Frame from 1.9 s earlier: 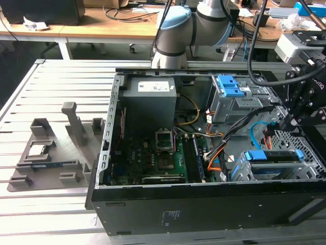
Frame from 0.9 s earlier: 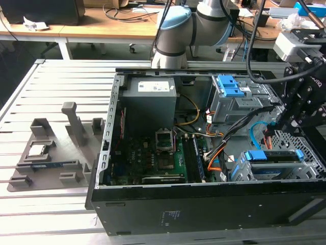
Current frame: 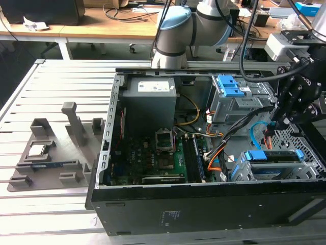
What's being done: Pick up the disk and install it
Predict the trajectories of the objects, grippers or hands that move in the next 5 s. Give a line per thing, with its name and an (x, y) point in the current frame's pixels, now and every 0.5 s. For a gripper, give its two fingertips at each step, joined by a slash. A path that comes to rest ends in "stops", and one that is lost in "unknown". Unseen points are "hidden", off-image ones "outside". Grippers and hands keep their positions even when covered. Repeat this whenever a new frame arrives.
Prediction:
orange and red power cable with black plug: (267, 138) (267, 138) (267, 138) (266, 138) (270, 140) (273, 142) (277, 143) stops
black two-finger gripper: (268, 125)/(274, 130) (267, 128)/(272, 133) (266, 130)/(270, 133) (265, 131)/(268, 133) (270, 136)/(273, 138) (274, 141)/(277, 144) (279, 146)/(282, 149) (281, 150)/(285, 153) stops

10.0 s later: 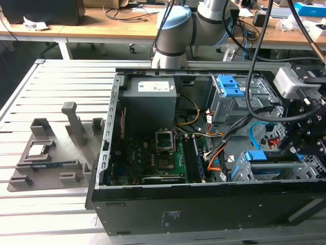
black two-finger gripper: (279, 152)/(282, 155) (284, 140)/(290, 144) (290, 130)/(296, 135) (293, 126)/(299, 131) (293, 126)/(299, 131) (291, 124)/(297, 130) (285, 121)/(293, 129) (280, 117)/(288, 129) (266, 122)/(273, 134) (263, 126)/(268, 135) (263, 128)/(266, 132)

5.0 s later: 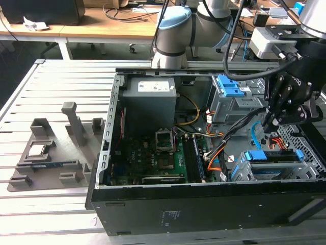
blue SATA data cable: (259, 132) (261, 135) (262, 138) (263, 138) stops
black two-finger gripper: (263, 128)/(266, 132) (265, 136)/(268, 140) (267, 144)/(270, 148) (269, 146)/(273, 150) (270, 147)/(274, 151) (271, 148)/(274, 151) (271, 148)/(275, 152) (271, 149)/(274, 152) (271, 150)/(274, 153) (270, 151)/(274, 154) (271, 146)/(278, 155)

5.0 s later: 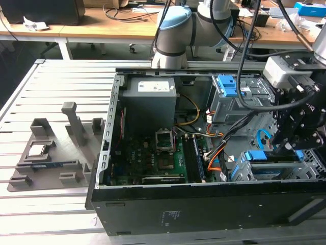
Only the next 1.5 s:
black two-finger gripper: (271, 146)/(278, 155) (281, 133)/(288, 141) (285, 125)/(293, 133) (287, 121)/(295, 128)

